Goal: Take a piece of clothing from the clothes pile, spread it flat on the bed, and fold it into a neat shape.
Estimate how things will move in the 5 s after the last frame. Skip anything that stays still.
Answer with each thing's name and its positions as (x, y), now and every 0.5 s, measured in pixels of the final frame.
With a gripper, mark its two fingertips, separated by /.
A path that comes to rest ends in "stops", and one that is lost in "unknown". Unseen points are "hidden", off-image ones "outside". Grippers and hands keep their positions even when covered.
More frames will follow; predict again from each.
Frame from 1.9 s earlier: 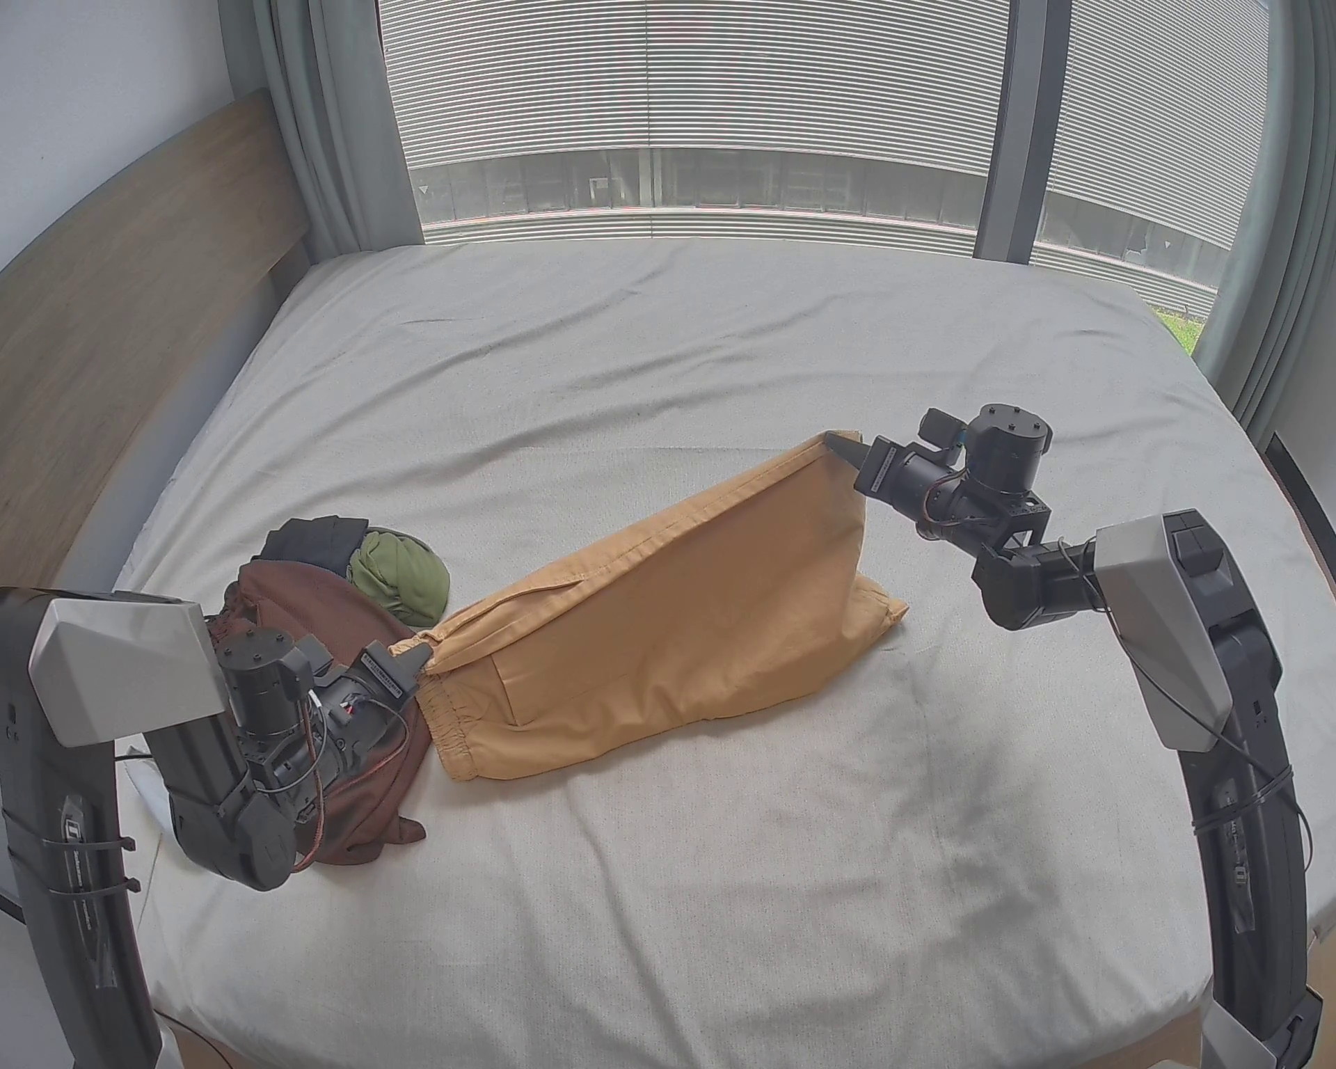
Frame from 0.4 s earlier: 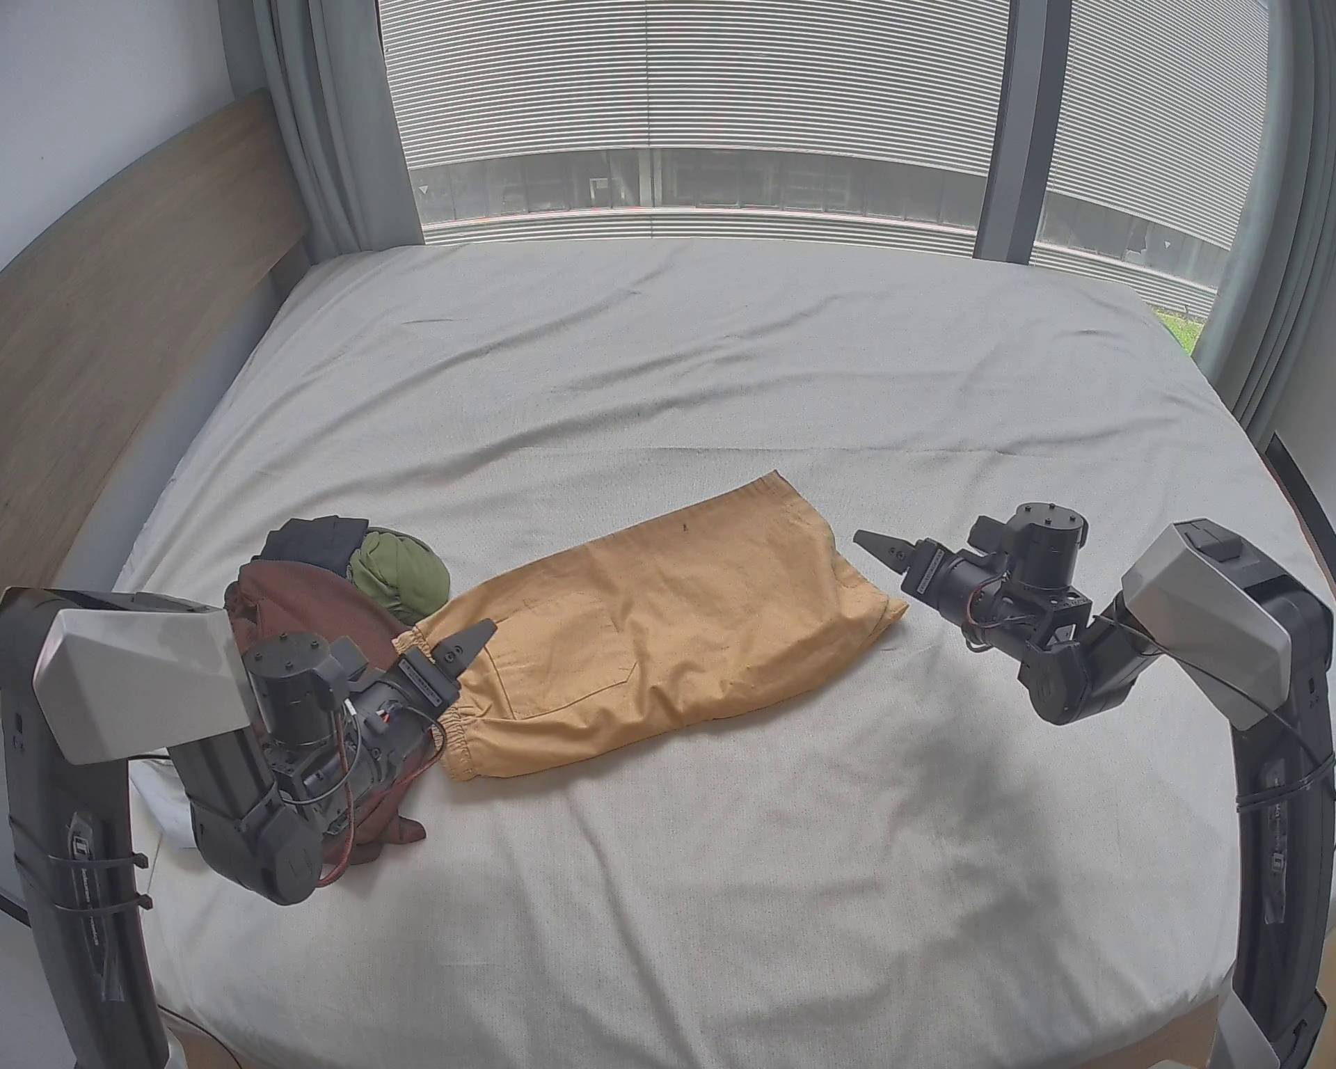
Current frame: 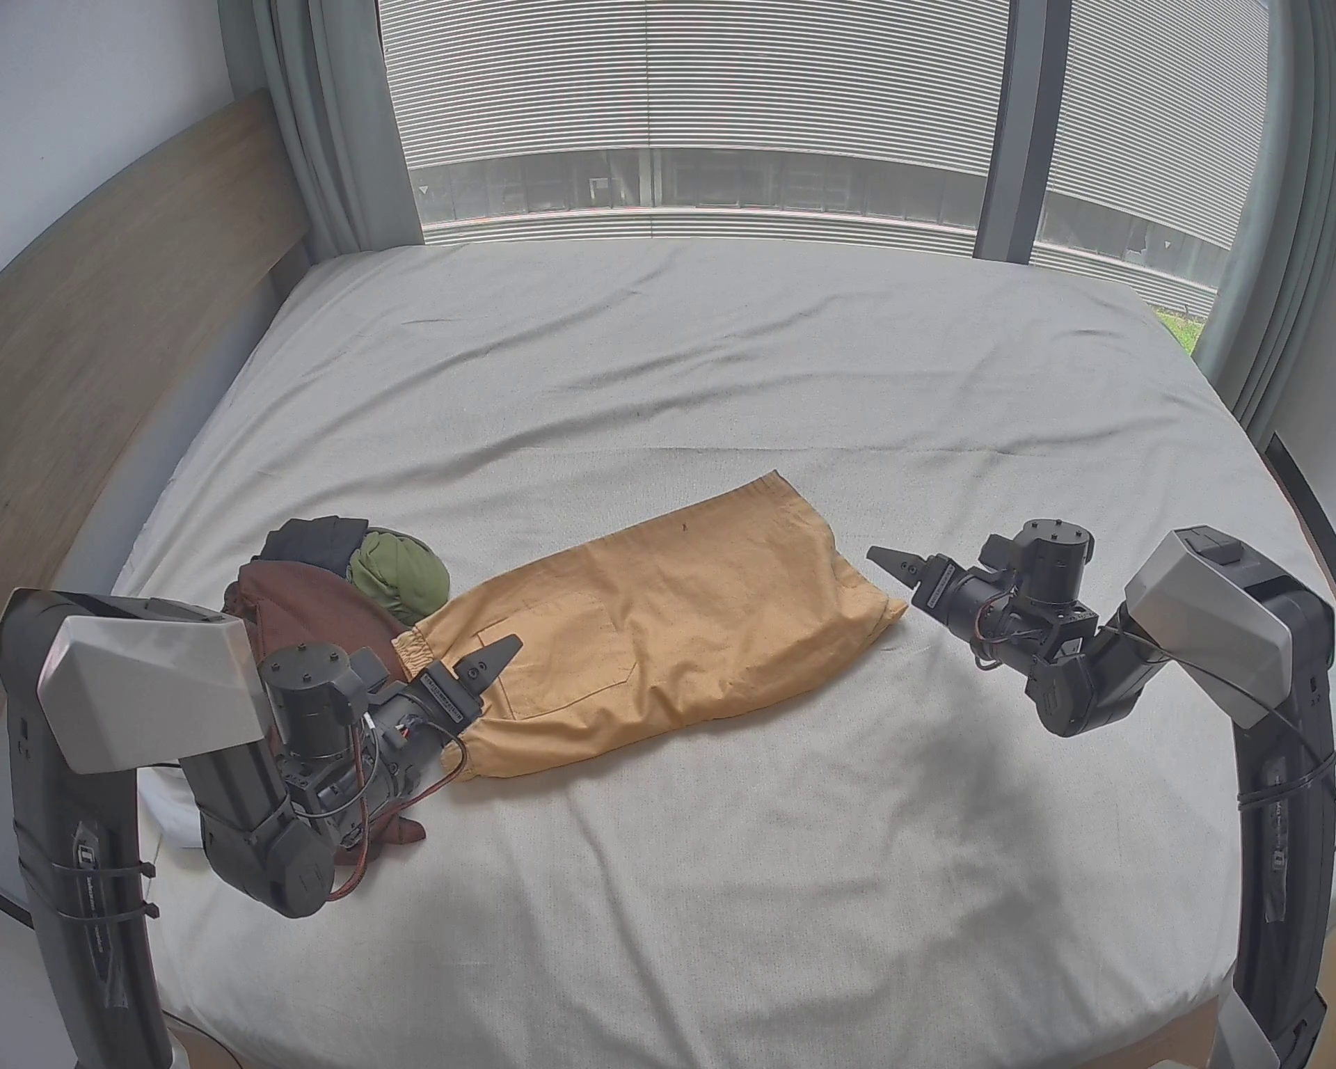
robot's right gripper: (873, 549)/(922, 584) (847, 567)/(899, 600) (837, 577)/(889, 608) (864, 590)/(867, 592) (891, 592)/(895, 595) (870, 577)/(915, 609) (855, 616)/(906, 656) (791, 627)/(846, 665) (746, 607)/(797, 649) (739, 601)/(785, 644) (769, 642)/(772, 644)

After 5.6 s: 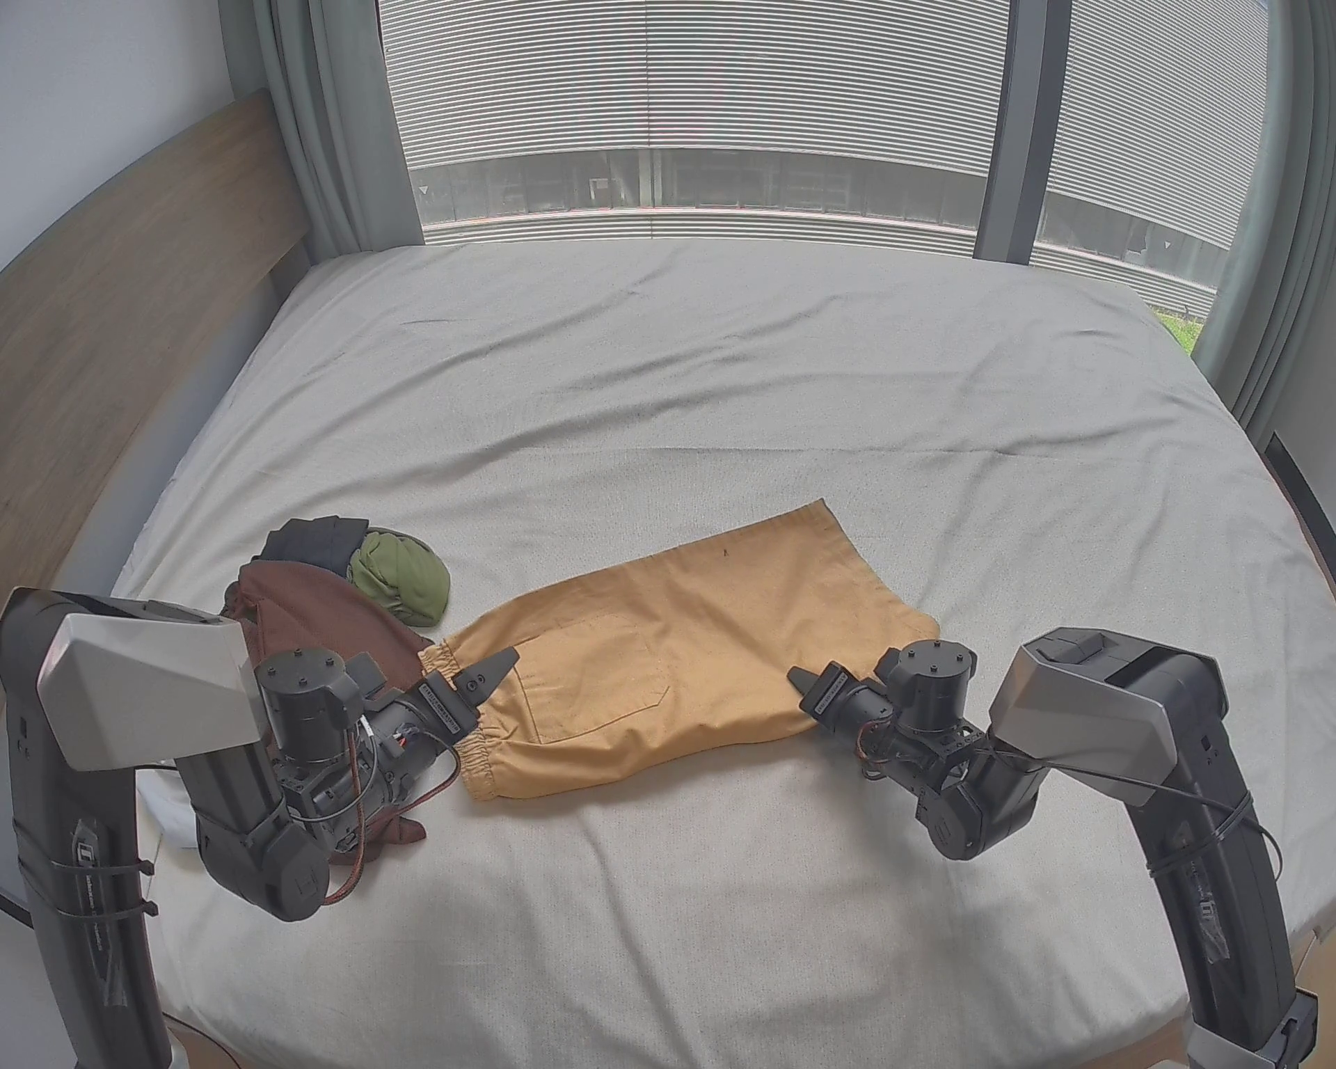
tan shorts: (689, 658) (716, 698) (743, 738) (754, 755) stops
robot's left gripper: (454, 696)/(512, 653) (456, 696)/(515, 653) (459, 702)/(519, 660) (462, 705)/(522, 663) (468, 719)/(529, 678) (479, 744)/(542, 705) (473, 765)/(537, 729) (480, 781)/(545, 748) (497, 785)/(561, 752) (530, 781)/(589, 743) (540, 774)/(581, 748)
robot's right gripper: (795, 668)/(798, 670) (834, 722)/(837, 724) (862, 784)/(866, 786) (846, 795)/(885, 814) (818, 860)/(887, 877) (797, 715)/(861, 741) (795, 660)/(858, 687) stops

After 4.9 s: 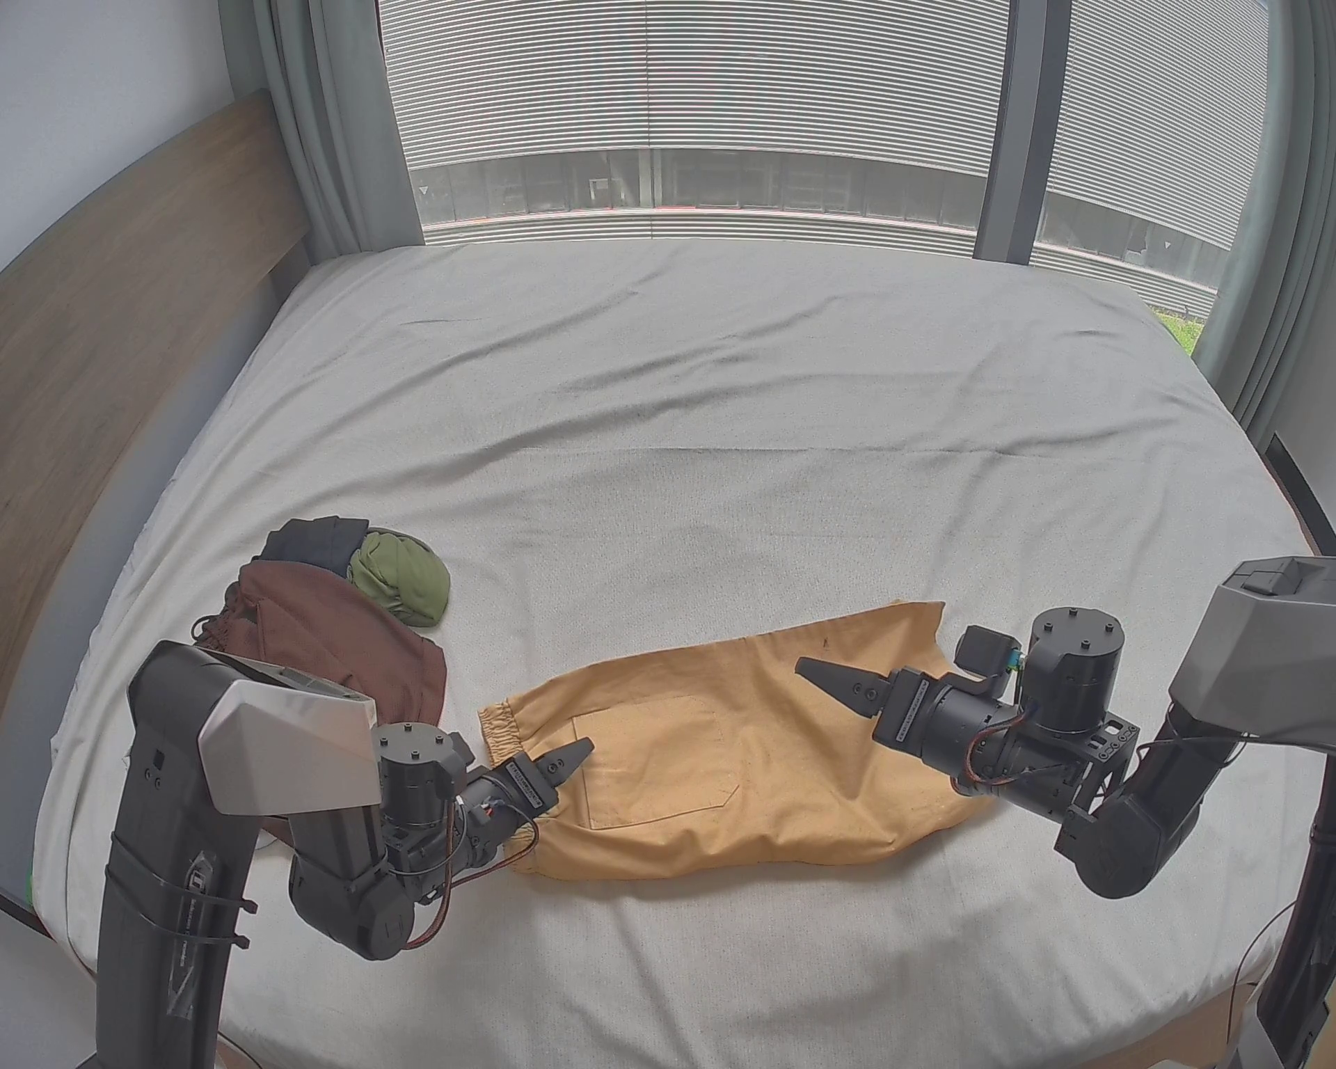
tan shorts: (754, 756) (745, 752) (714, 750) (687, 752) (673, 752) (673, 753) (702, 751) (733, 743) (759, 735) (776, 734) (784, 736)
robot's left gripper: (533, 778)/(589, 742) (540, 763)/(548, 758) (508, 752)/(515, 746) (475, 748)/(481, 743) (454, 747)/(461, 742) (465, 736)/(471, 730) (543, 710)/(549, 704) (612, 690)/(620, 684) (679, 663)/(686, 657) (735, 658)/(743, 652) (787, 664)/(795, 659)
robot's right gripper: (804, 659)/(865, 685) (806, 660)/(867, 686) (807, 663)/(868, 689) (807, 664)/(868, 691) (807, 666)/(869, 692) (810, 657)/(871, 683) (840, 648)/(903, 667) (877, 622)/(937, 644) (913, 595)/(970, 620) (944, 565)/(997, 594) (944, 563)/(998, 592)

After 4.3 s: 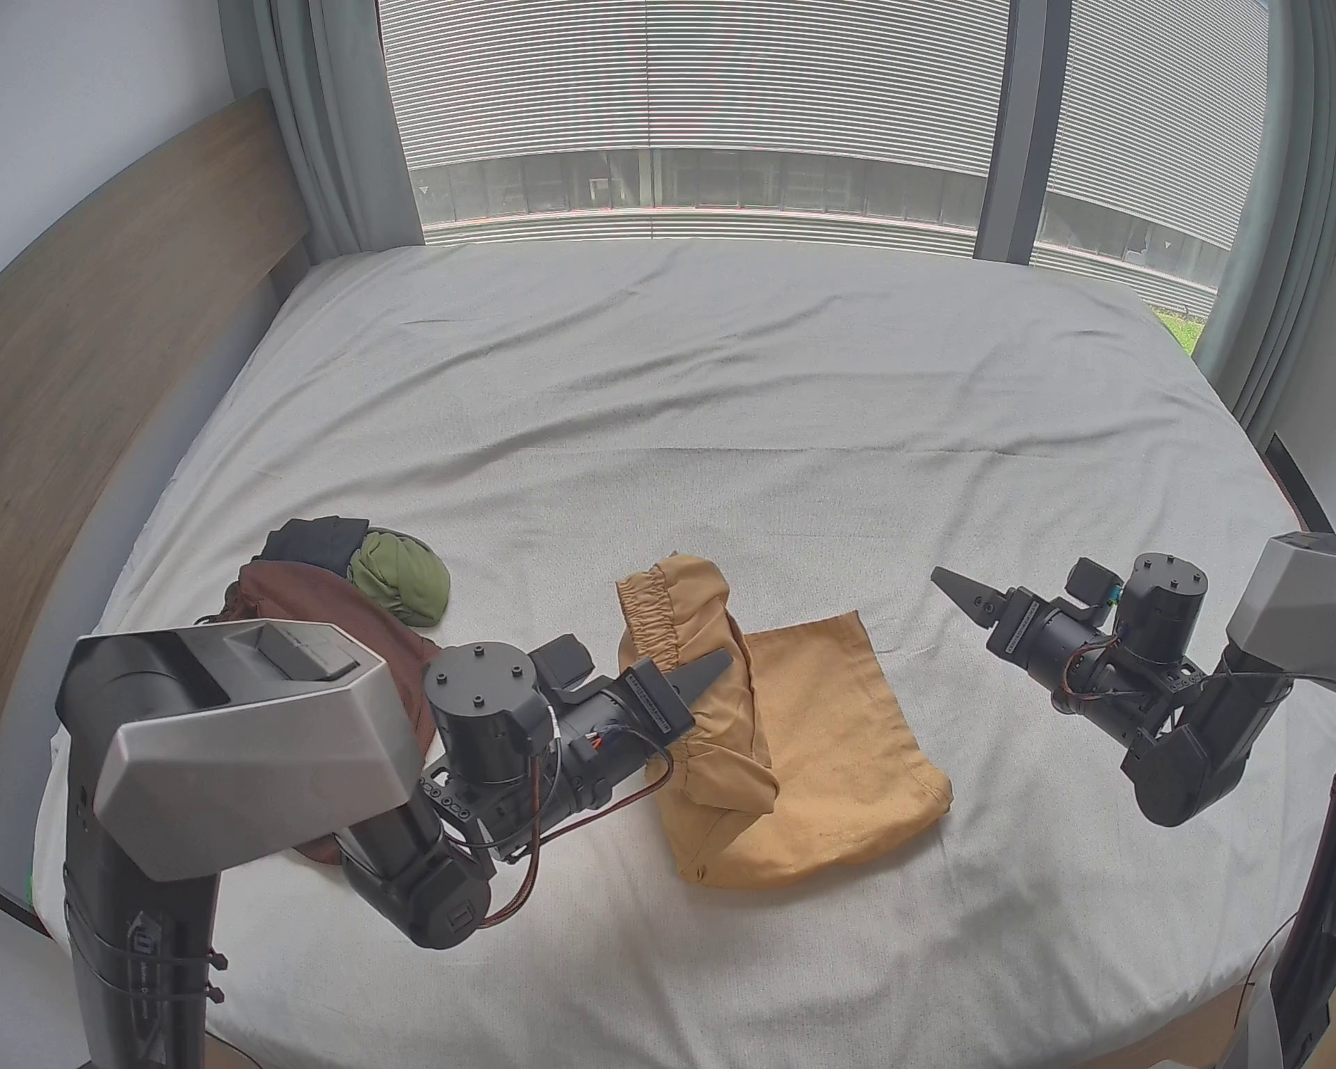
tan shorts: (772, 733) (781, 735) (789, 737) (796, 740) (801, 747) stops
robot's left gripper: (715, 660)/(723, 654) (768, 665)/(776, 659) (807, 670)/(815, 664) (833, 681)/(841, 675) (813, 694)/(863, 662) (790, 705)/(856, 668) (662, 687)/(724, 648) (496, 687)/(557, 681) (404, 738)/(475, 798) (385, 797)/(452, 866) (388, 804)/(454, 872)
robot's right gripper: (940, 569)/(994, 598) (943, 563)/(997, 593) (944, 562)/(997, 591) (943, 561)/(996, 591) (943, 560)/(997, 590) (941, 564)/(995, 593) (932, 575)/(987, 603) (918, 595)/(974, 621) (918, 640)/(976, 664) (925, 720)/(987, 734) (910, 777)/(970, 791)

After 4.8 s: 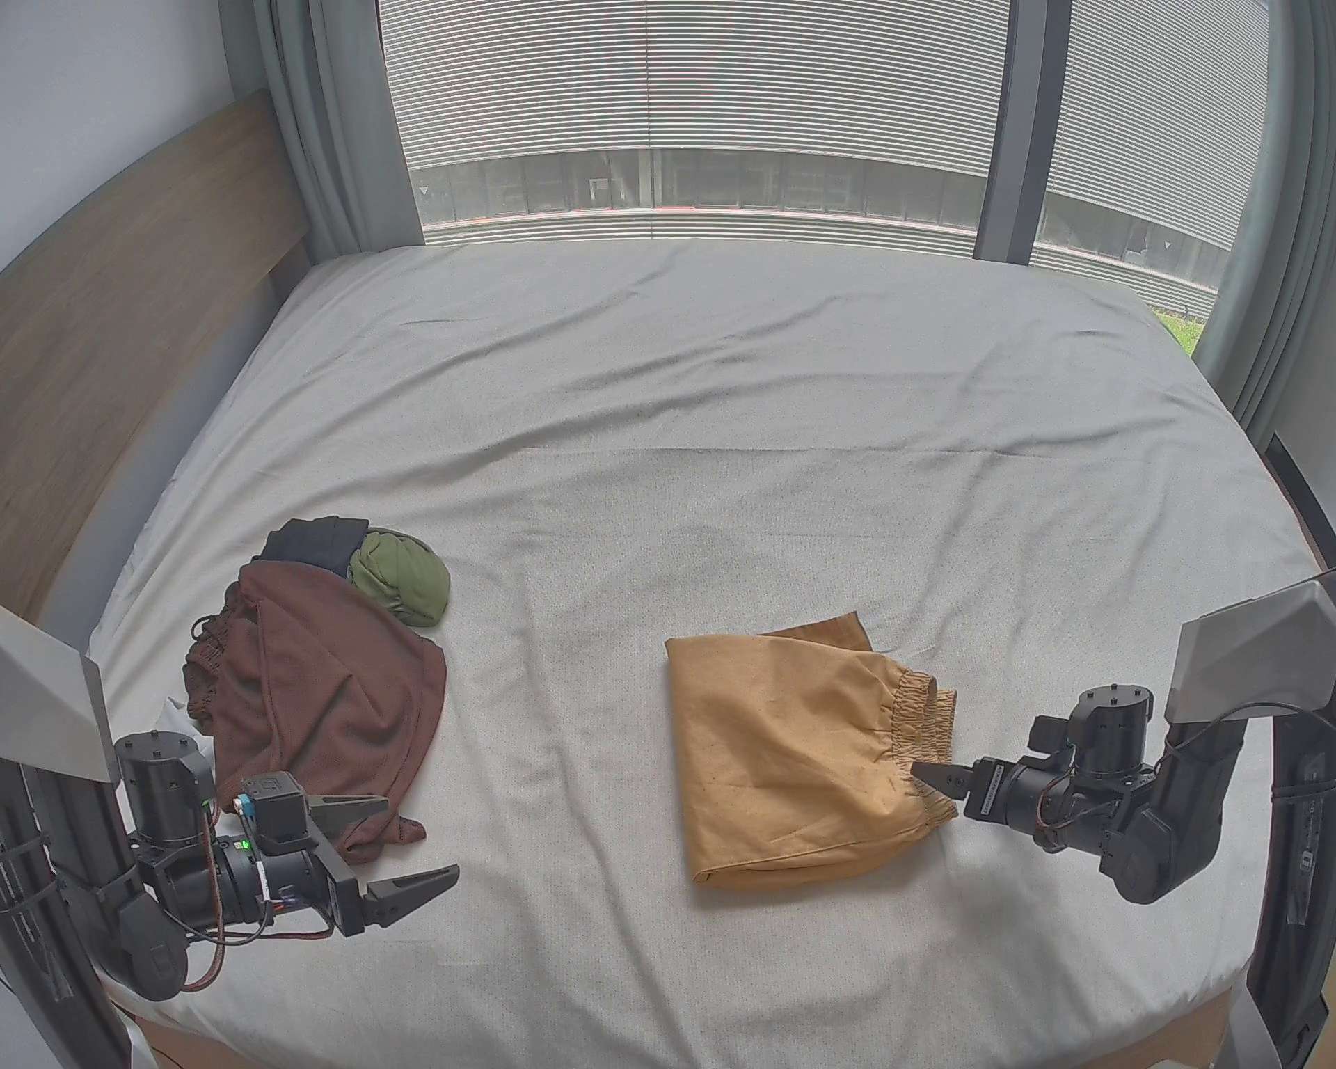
tan shorts: (806, 754) (806, 754) (806, 754) (805, 754) (798, 754) (793, 742) (791, 714) (790, 659) (766, 585) (745, 568) (724, 550)
robot's right gripper: (917, 762)/(979, 774) (899, 785)/(955, 804) (865, 781)/(921, 801) (851, 779)/(906, 800) (871, 786)/(882, 790) (854, 756)/(866, 760) (836, 687)/(847, 691) (828, 616)/(839, 620) (803, 531)/(813, 535) (771, 517)/(782, 522) (737, 483)/(749, 488)

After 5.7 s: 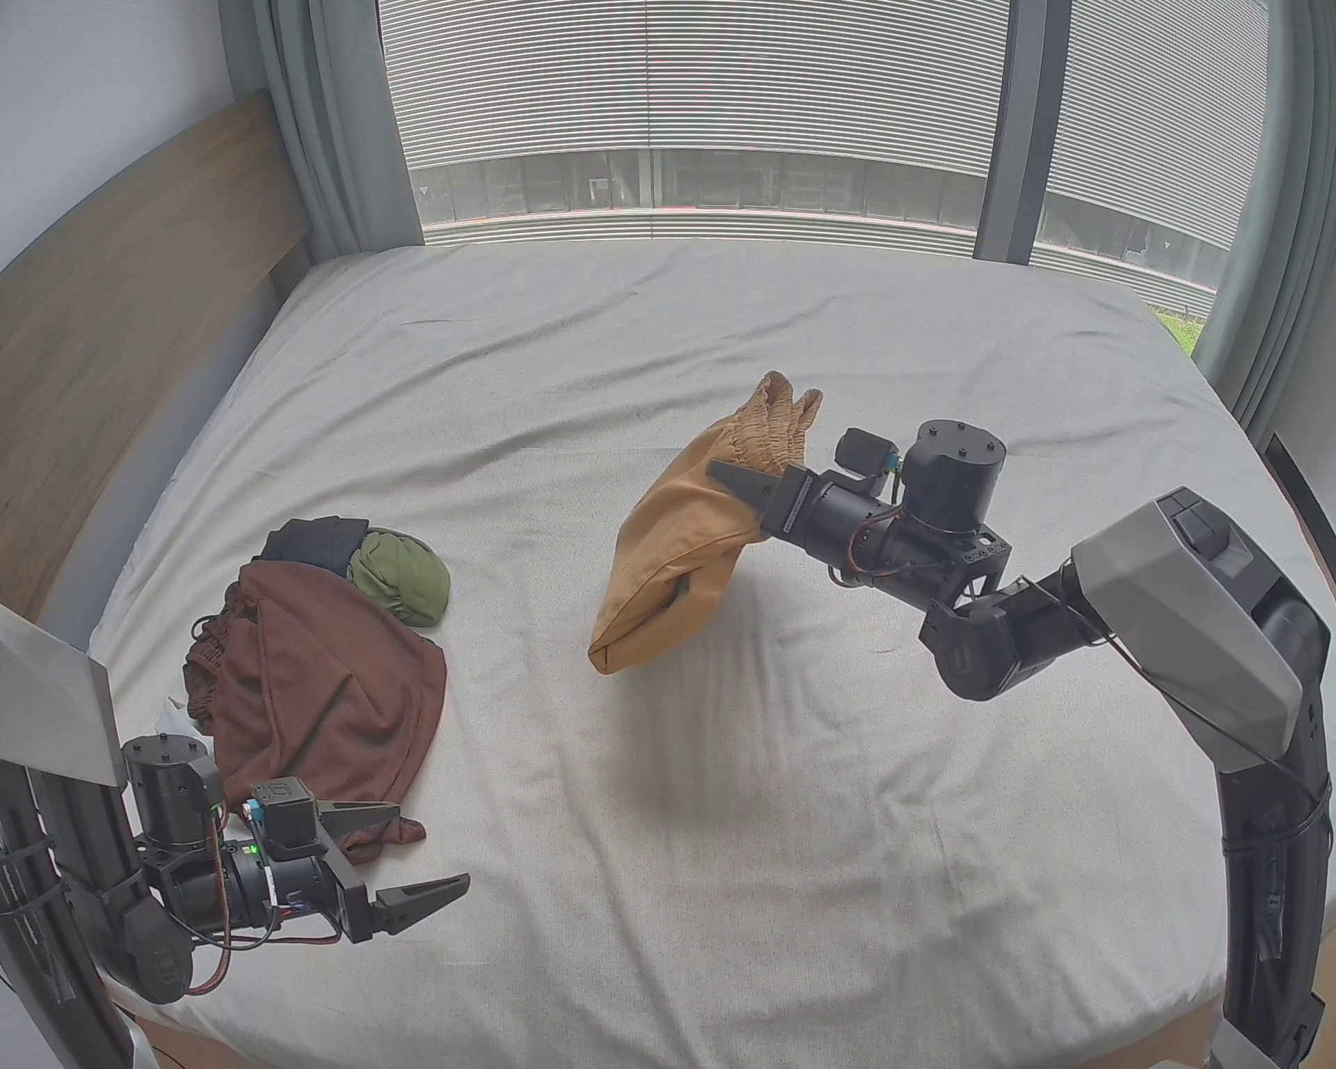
tan shorts: (695, 524) (662, 541) (678, 612) (691, 622) (703, 626) stops
robot's left gripper: (398, 810)/(464, 879) (398, 813)/(463, 880) (400, 819)/(466, 885) (402, 819)/(467, 885) (403, 819)/(468, 886) (403, 817)/(468, 885) (401, 816)/(465, 884) (401, 817)/(465, 885) (402, 815)/(466, 883) (427, 736)/(491, 819) (412, 639)/(492, 744)
robot's right gripper: (712, 462)/(724, 467) (673, 484)/(685, 488) (720, 589)/(732, 590) (741, 622)/(753, 621) (762, 607)/(817, 608) (828, 522)/(883, 529) (728, 547)/(791, 549) (720, 621)/(782, 620) (728, 611)/(789, 612) (807, 499)/(872, 507) (1032, 514)/(1089, 515)

